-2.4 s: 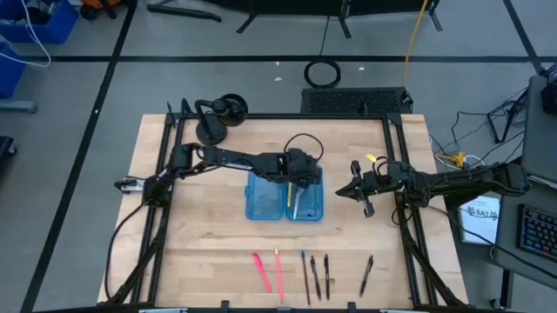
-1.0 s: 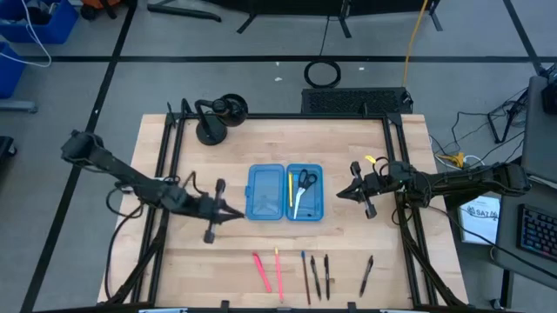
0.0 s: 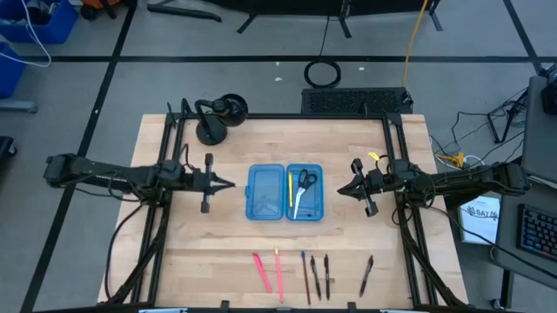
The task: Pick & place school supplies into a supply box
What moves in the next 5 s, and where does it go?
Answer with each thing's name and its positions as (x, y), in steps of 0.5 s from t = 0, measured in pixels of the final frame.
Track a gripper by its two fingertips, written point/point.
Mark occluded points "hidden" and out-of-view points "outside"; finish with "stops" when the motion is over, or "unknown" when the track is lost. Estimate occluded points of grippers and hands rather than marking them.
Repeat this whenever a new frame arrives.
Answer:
robot's left gripper: (236, 184)/(236, 184) (218, 180)/(218, 180) (222, 170)/(222, 172) (224, 166)/(224, 167) stops
robot's right gripper: (338, 192)/(338, 192) (339, 191)/(339, 191) (331, 190)/(331, 190) (333, 210)/(333, 210) (356, 276)/(356, 276) (352, 287)/(352, 287) (356, 282)/(356, 282) (361, 278)/(361, 278) (369, 284)/(364, 278) (372, 281)/(365, 276) (368, 278)/(367, 277)

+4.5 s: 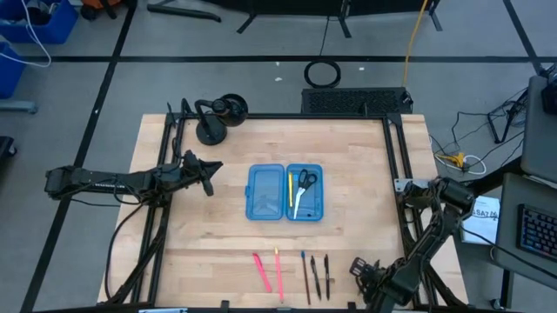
black pen: hidden hidden (372, 256) (345, 217) hidden hidden hidden hidden hidden hidden (294, 191)
robot's right gripper: (372, 281)/(365, 276) (368, 278)/(367, 277) (363, 259)/(361, 258) (341, 222)/(340, 221) (315, 203)/(314, 203) (300, 195)/(299, 195) (293, 194)/(292, 193) (293, 198)/(292, 198) (296, 197)/(291, 196) (295, 188)/(291, 185) (329, 204)/(329, 203)

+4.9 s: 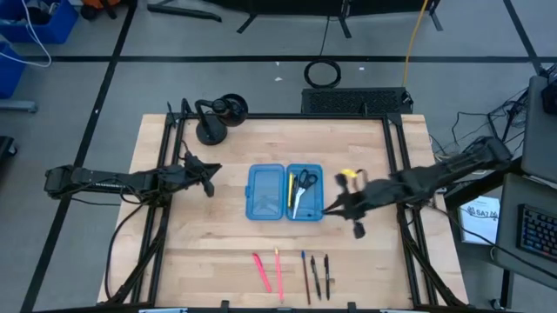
robot's left gripper: (221, 164)/(222, 165) (223, 166)/(224, 167) (234, 174)/(234, 176) (260, 228)/(261, 229) (281, 274)/(282, 275) (264, 280)/(266, 280) (272, 263)/(273, 265) (266, 246)/(266, 248) (262, 257)/(262, 258) (266, 266)/(264, 269) (264, 270)/(256, 276)
robot's right gripper: (321, 210)/(321, 209) (341, 193)/(341, 193) (341, 197)/(341, 197) (340, 190)/(340, 190) (340, 197)/(340, 197) (341, 200)/(341, 200) (341, 201)/(341, 201) (345, 204)/(345, 204) (352, 204)/(352, 204) (348, 194)/(348, 194) (347, 193)/(347, 193)

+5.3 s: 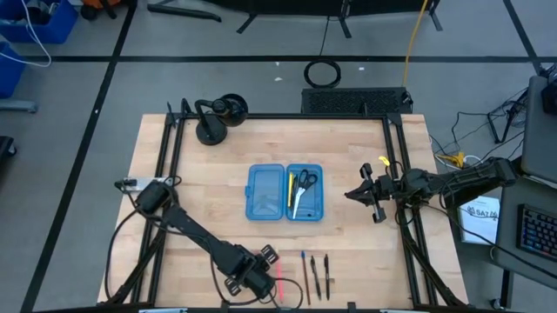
pink pen: hidden hidden hidden hidden hidden (258, 214) (288, 191) (296, 188) stops
robot's left gripper: (265, 271)/(258, 276) (271, 277)/(263, 282) (273, 274)/(266, 279) (266, 277)/(264, 278) (249, 261)/(247, 261) (258, 217)/(256, 218) (292, 196)/(290, 196) (299, 195)/(298, 195) (297, 193)/(295, 193) (300, 195)/(296, 195) (297, 184)/(292, 184)

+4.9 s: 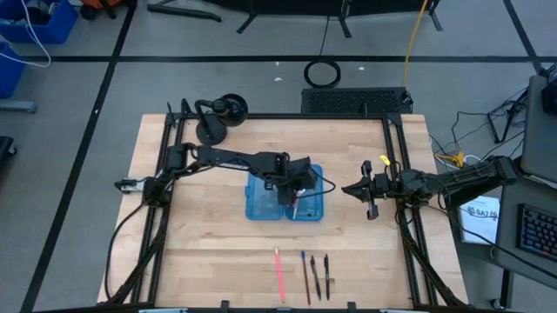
robot's left gripper: (300, 187)/(295, 187) (257, 159)/(257, 159) (233, 163)/(233, 163) (229, 180)/(229, 181) (225, 182)/(225, 182) stops
robot's right gripper: (342, 189)/(342, 189) (343, 188)/(343, 188) (342, 189)/(342, 189) (343, 189)/(343, 189) (337, 173)/(337, 173) (333, 225)/(333, 225) (318, 277)/(318, 277) (324, 275)/(328, 274) (319, 279)/(327, 277) (322, 278)/(329, 276) (340, 282)/(346, 280)

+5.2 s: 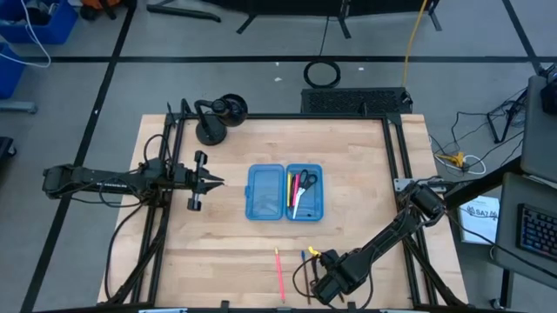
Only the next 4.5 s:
black pen: (334, 281) hidden hidden hidden (299, 189) stops
robot's left gripper: (224, 180)/(224, 182) (226, 182)/(225, 184) (227, 178)/(227, 180) (227, 178)/(227, 181) (228, 178)/(227, 181) (228, 179)/(228, 181) (228, 179)/(228, 181) (225, 176)/(225, 178) (224, 167)/(225, 170) (228, 165)/(228, 167)
robot's right gripper: (342, 281)/(343, 281) (332, 265)/(333, 265) (319, 205)/(320, 204) (302, 186)/(303, 186) (297, 192)/(298, 192) (297, 191)/(300, 190) (300, 183)/(306, 182) (327, 172)/(328, 171) (336, 180)/(336, 180) (348, 181)/(348, 181)

